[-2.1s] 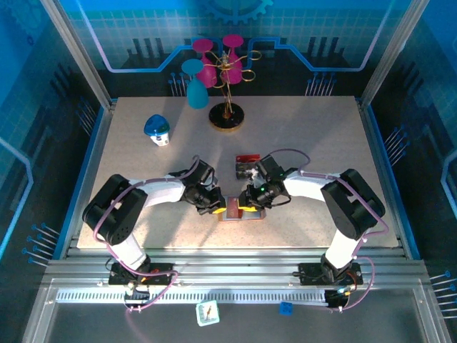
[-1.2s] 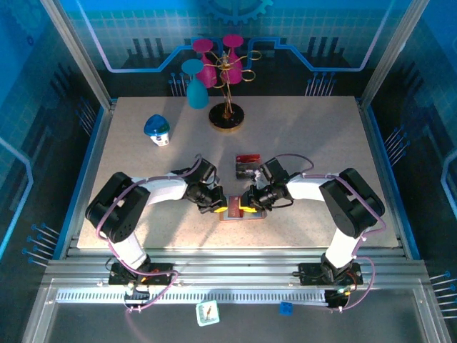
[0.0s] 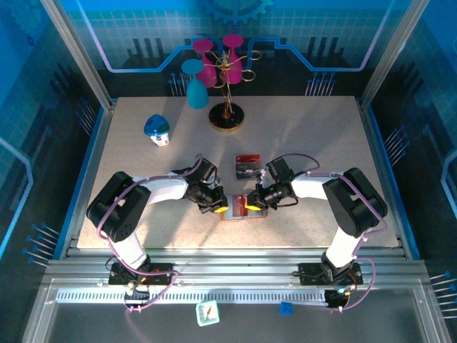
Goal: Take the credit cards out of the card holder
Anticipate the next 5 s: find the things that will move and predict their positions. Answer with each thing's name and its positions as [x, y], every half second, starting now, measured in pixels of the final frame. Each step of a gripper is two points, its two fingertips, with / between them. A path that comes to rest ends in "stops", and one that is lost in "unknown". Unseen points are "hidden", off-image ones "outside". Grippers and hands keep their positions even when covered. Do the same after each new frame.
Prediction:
red credit card: [240, 205] [244, 203] [248, 199] [252, 190] [257, 178] [253, 166] [249, 155] stops
robot's left gripper: [226, 209]/[227, 209] [224, 210]/[225, 209] [221, 208]/[222, 208] [217, 202]/[220, 201] [213, 199]/[216, 198] [212, 202]/[214, 201] stops
robot's right gripper: [247, 206]/[247, 206] [251, 204]/[252, 205] [253, 200]/[253, 200] [255, 189]/[255, 189] [267, 180]/[267, 180] [260, 165]/[260, 165] [251, 150]/[251, 150] [252, 155]/[252, 155] [252, 155]/[252, 155] [250, 152]/[250, 152] [250, 152]/[250, 151]

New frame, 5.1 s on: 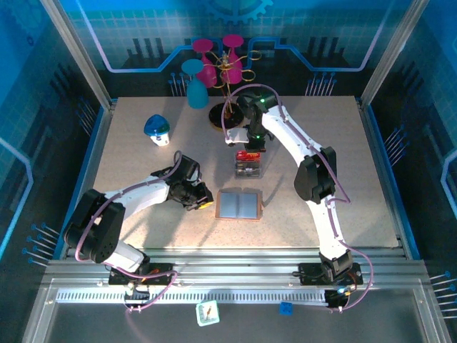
robot's left gripper: [209, 204]/[211, 202] [209, 203]/[211, 202] [208, 204]/[211, 202] [208, 204]/[210, 202] [208, 203]/[211, 202] [202, 198]/[215, 192] [187, 188]/[209, 180] [153, 174]/[177, 168] [140, 162]/[165, 157] [142, 158]/[165, 155] [150, 161]/[173, 161]
robot's right gripper: [250, 152]/[250, 152] [250, 154]/[250, 154] [252, 153]/[252, 153] [253, 152]/[253, 152] [252, 153]/[252, 149] [254, 157]/[257, 145] [261, 171]/[272, 150] [278, 169]/[298, 155] [294, 167]/[317, 163] [295, 161]/[318, 157] [294, 161]/[318, 157]

